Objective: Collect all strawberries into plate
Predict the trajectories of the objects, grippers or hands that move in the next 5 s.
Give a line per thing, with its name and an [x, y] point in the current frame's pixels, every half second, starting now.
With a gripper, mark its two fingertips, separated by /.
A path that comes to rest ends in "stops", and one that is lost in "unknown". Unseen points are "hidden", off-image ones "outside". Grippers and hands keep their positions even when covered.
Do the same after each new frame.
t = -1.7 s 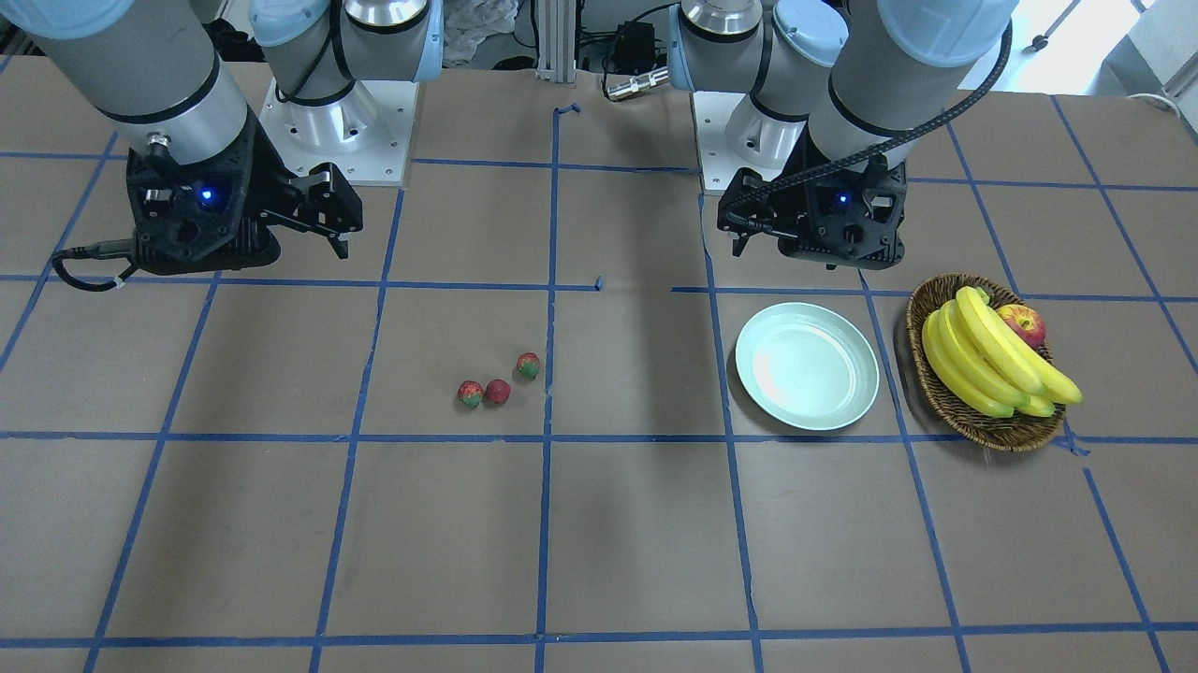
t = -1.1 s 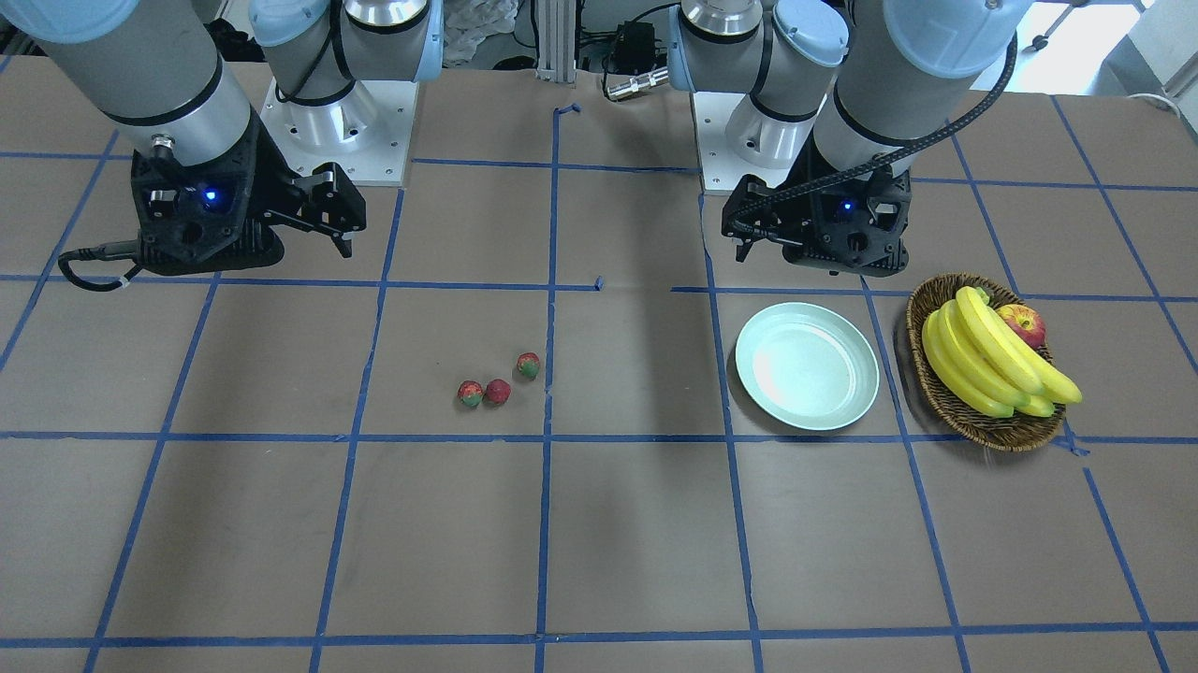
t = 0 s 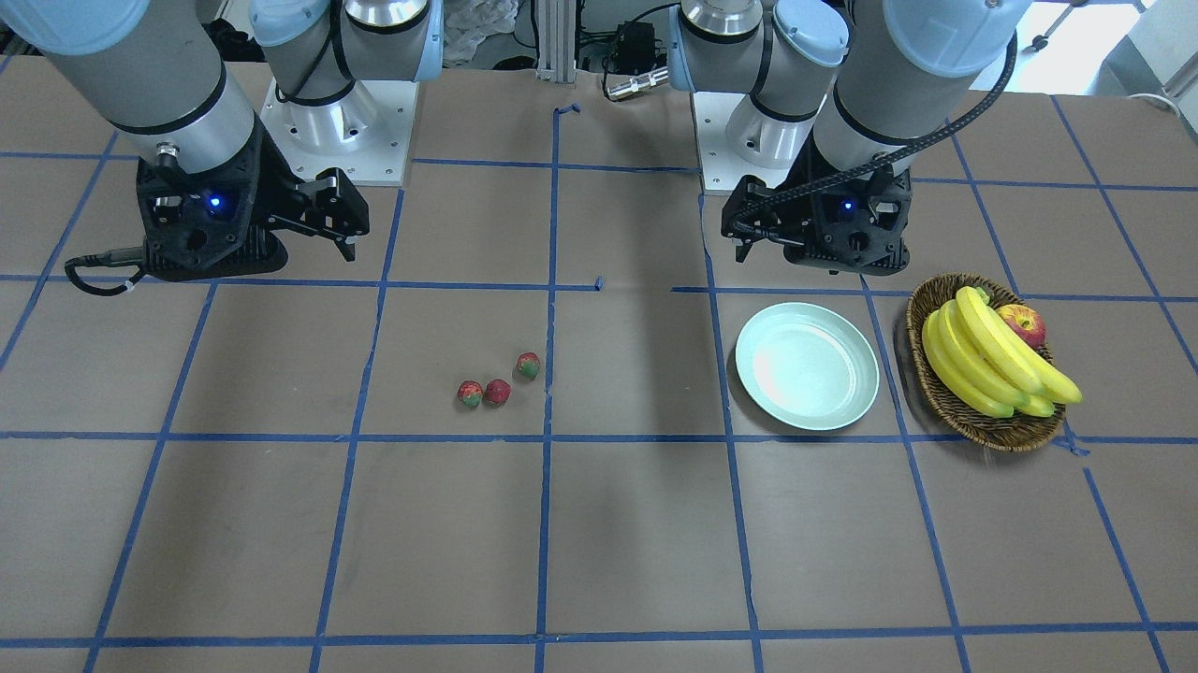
robot's left gripper: [828, 267]/[743, 257] [824, 272]/[740, 262] [822, 277]/[739, 267] [822, 279]/[739, 270] [815, 280]/[733, 270] [809, 281]/[728, 271] [805, 285]/[725, 275] [800, 284]/[720, 273] [782, 278]/[703, 268] stops
robot's right gripper: [349, 255]/[253, 265] [350, 255]/[254, 265] [357, 258]/[262, 268] [372, 273]/[279, 284] [403, 308]/[317, 321] [448, 353]/[372, 368] [468, 380]/[399, 389] [484, 398]/[421, 381] [484, 403]/[432, 367] [483, 412]/[438, 370] [485, 411]/[451, 374]

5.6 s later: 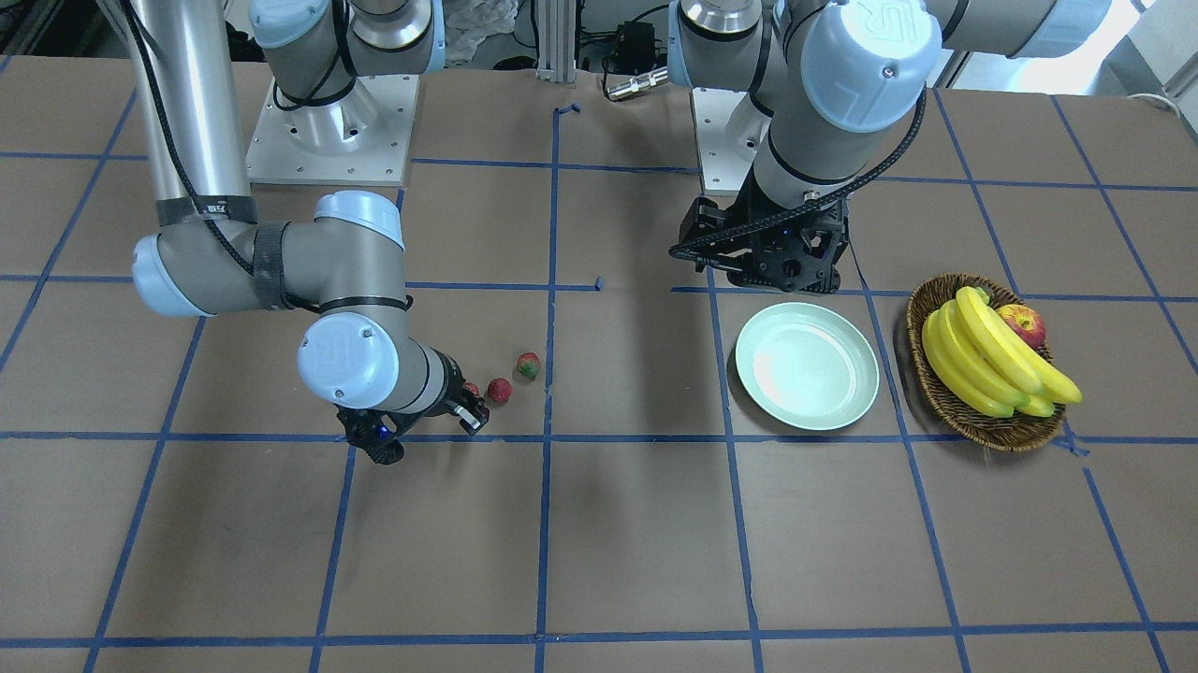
red strawberry with green cap: [468, 393] [498, 382] [528, 372] [552, 368] [570, 372] [588, 376] stops
robot's left gripper: [782, 276]/[703, 267] [791, 277]/[711, 268] [832, 293]/[752, 289] [853, 300]/[774, 299] [849, 303]/[771, 302] [841, 302]/[765, 302] [839, 302]/[763, 301] [840, 308]/[764, 307] [827, 313]/[750, 311] [809, 305]/[730, 302] [803, 302]/[724, 298]
robot's right gripper: [476, 405]/[460, 387] [454, 413]/[435, 394] [520, 384]/[495, 372] [597, 371]/[571, 365] [608, 371]/[584, 367] [608, 369]/[577, 363] [621, 368]/[566, 359] [614, 369]/[550, 348] [546, 395]/[491, 357] [487, 404]/[440, 360] [494, 420]/[452, 372]

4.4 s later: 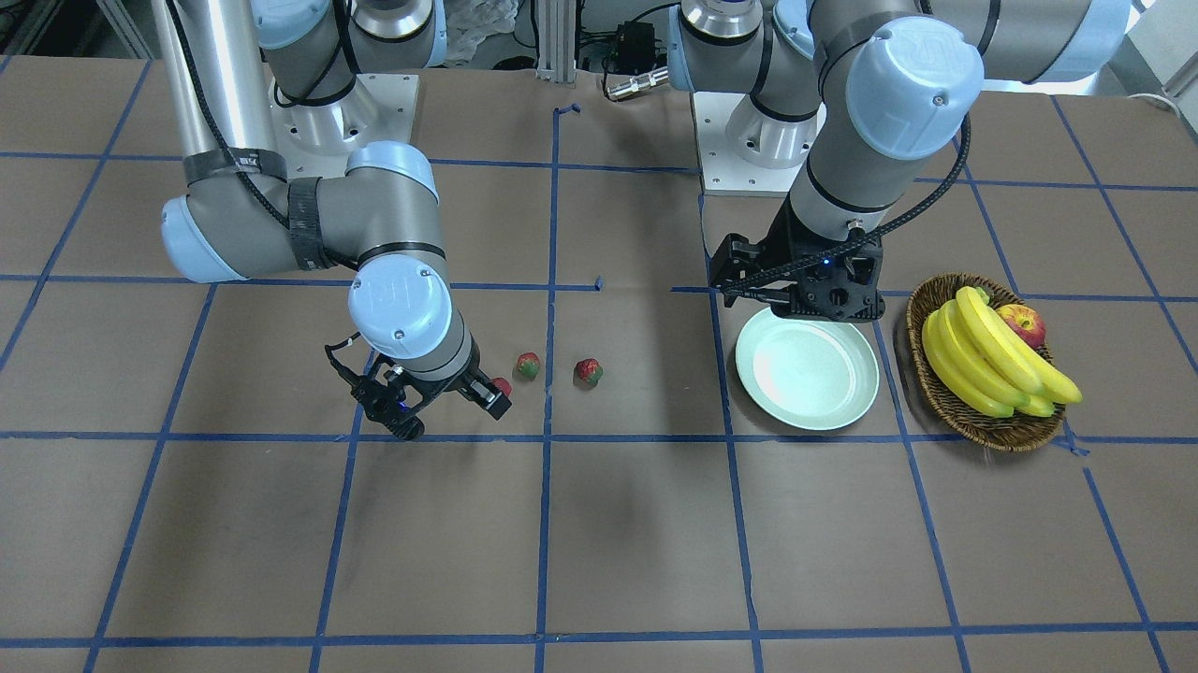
dark red strawberry: [498, 393] [498, 393] [498, 393] [498, 393] [498, 393] [498, 393] [498, 393] [498, 393] [500, 394] [516, 398] [538, 397]
robot's right gripper: [490, 404]/[442, 361] [490, 420]/[448, 372] [522, 413]/[480, 367] [530, 417]/[493, 379] [523, 420]/[488, 384] [521, 411]/[489, 380] [527, 411]/[485, 370] [524, 412]/[484, 374] [514, 403]/[495, 386] [515, 409]/[498, 395] [563, 401]/[542, 390]

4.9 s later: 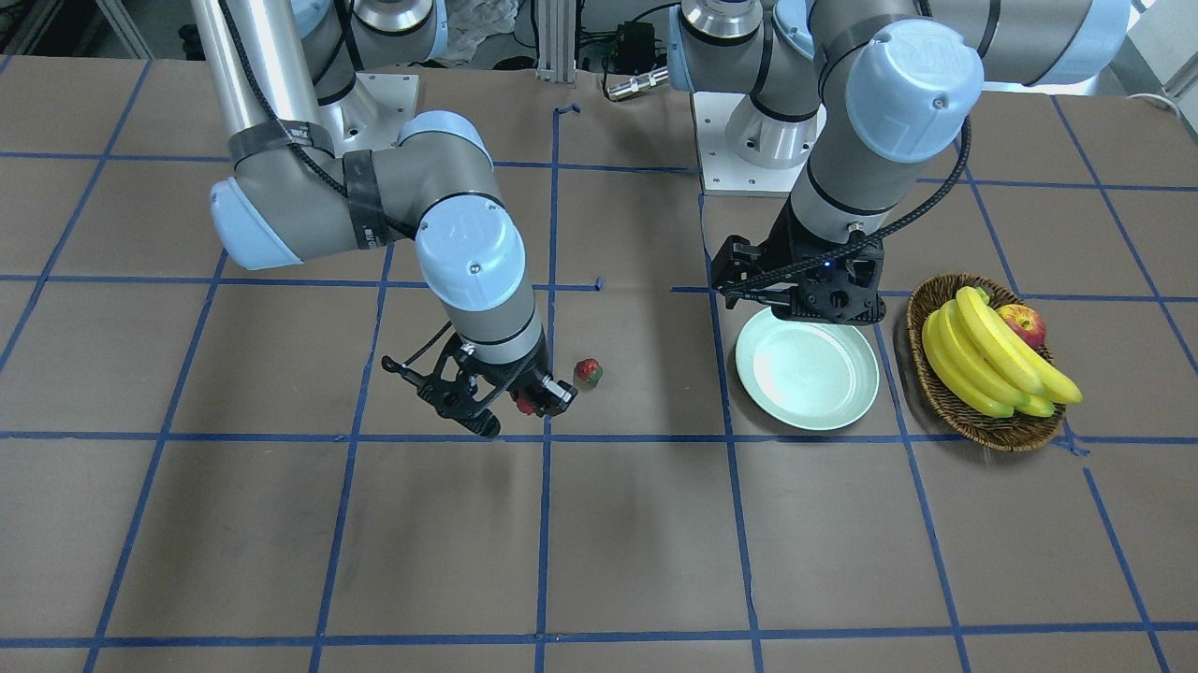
dark red strawberry: [528, 400] [564, 390] [601, 380] [629, 372] stops
robot's left gripper: [811, 308]/[732, 303] [847, 314]/[769, 315] [852, 318]/[775, 319] [851, 318]/[775, 320] [851, 318]/[775, 320] [851, 318]/[775, 321] [849, 314]/[771, 315] [834, 313]/[755, 312] [820, 313]/[741, 310] stops
robot's right gripper: [540, 410]/[521, 398] [611, 375]/[589, 369] [641, 367]/[619, 364] [643, 367]/[621, 365] [667, 360]/[606, 357] [663, 347]/[594, 347] [593, 357]/[524, 374] [536, 359]/[471, 384] [546, 350]/[486, 376] [553, 347]/[495, 372] [547, 348]/[499, 368]

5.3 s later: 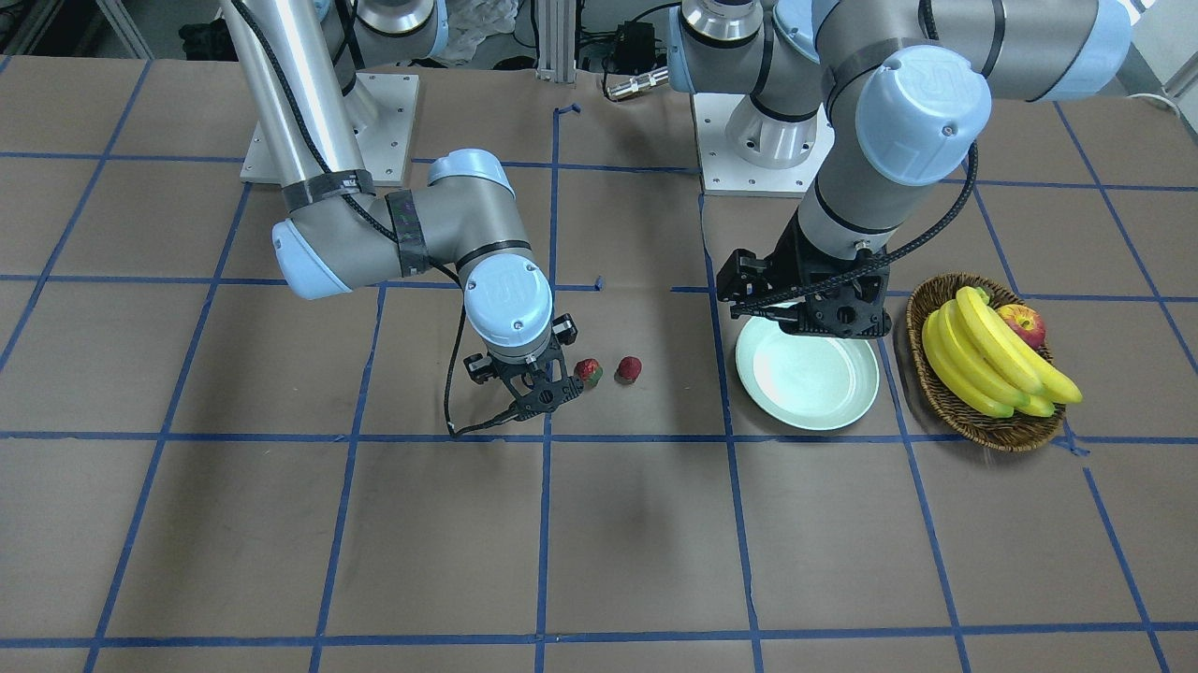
robot's left gripper: [815, 316]/[737, 313] [814, 316]/[737, 313] [816, 317]/[739, 314] [825, 318]/[748, 315] [874, 325]/[797, 324] [888, 332]/[812, 331] [887, 333]/[811, 332] [887, 334]/[811, 333] [885, 334]/[809, 333] [851, 337]/[775, 334] [790, 335]/[717, 333]
robot's right gripper: [548, 351]/[501, 372] [540, 362]/[511, 375] [539, 369]/[518, 378] [567, 368]/[545, 378] [642, 344]/[621, 354] [676, 342]/[657, 352] [684, 341]/[664, 352] [699, 333]/[653, 359] [688, 327]/[626, 358] [566, 322]/[488, 347] [419, 307]/[330, 326]

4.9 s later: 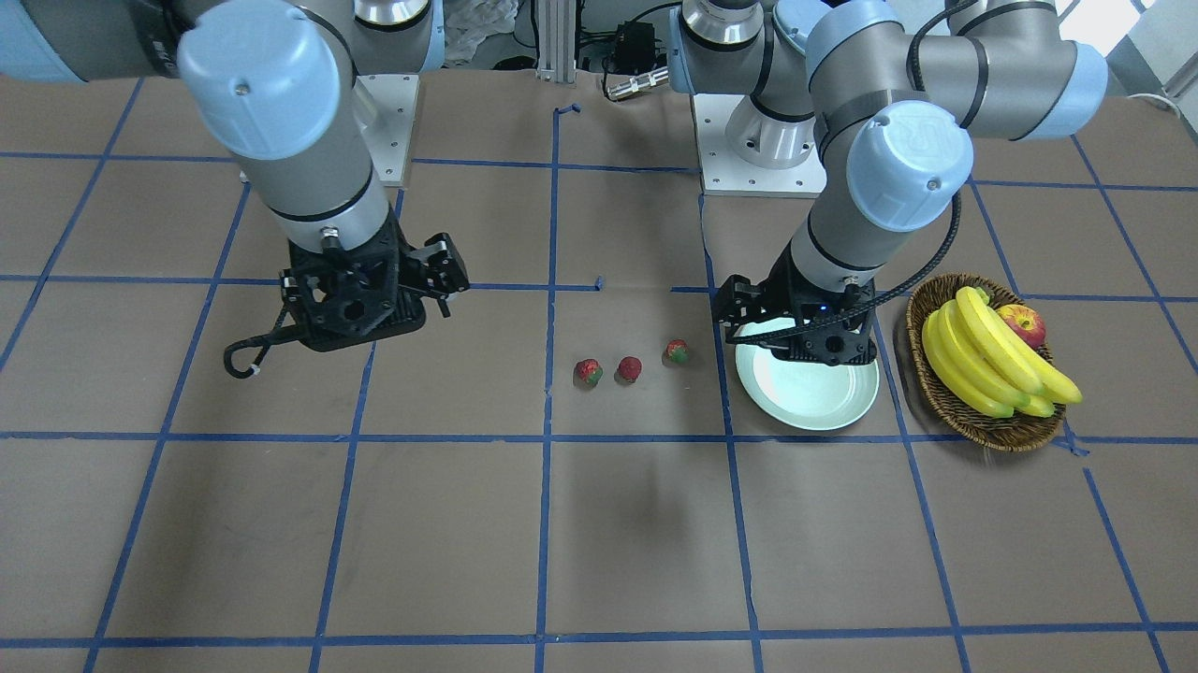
red strawberry with green cap: [676, 351] [676, 351] [676, 351] hidden hidden hidden hidden hidden hidden hidden [835, 400]
robot's left gripper: [806, 335]/[732, 331] [754, 335]/[687, 335] [717, 340]/[658, 342] [701, 350]/[650, 353] [684, 349]/[659, 351] [712, 356]/[691, 356] [808, 356]/[785, 354] [833, 375]/[802, 372] [849, 385]/[782, 378] [782, 381]/[716, 381] [694, 364]/[633, 371]
robot's right gripper: [444, 312]/[357, 333] [403, 302]/[314, 321] [405, 301]/[317, 320] [407, 301]/[320, 319] stops

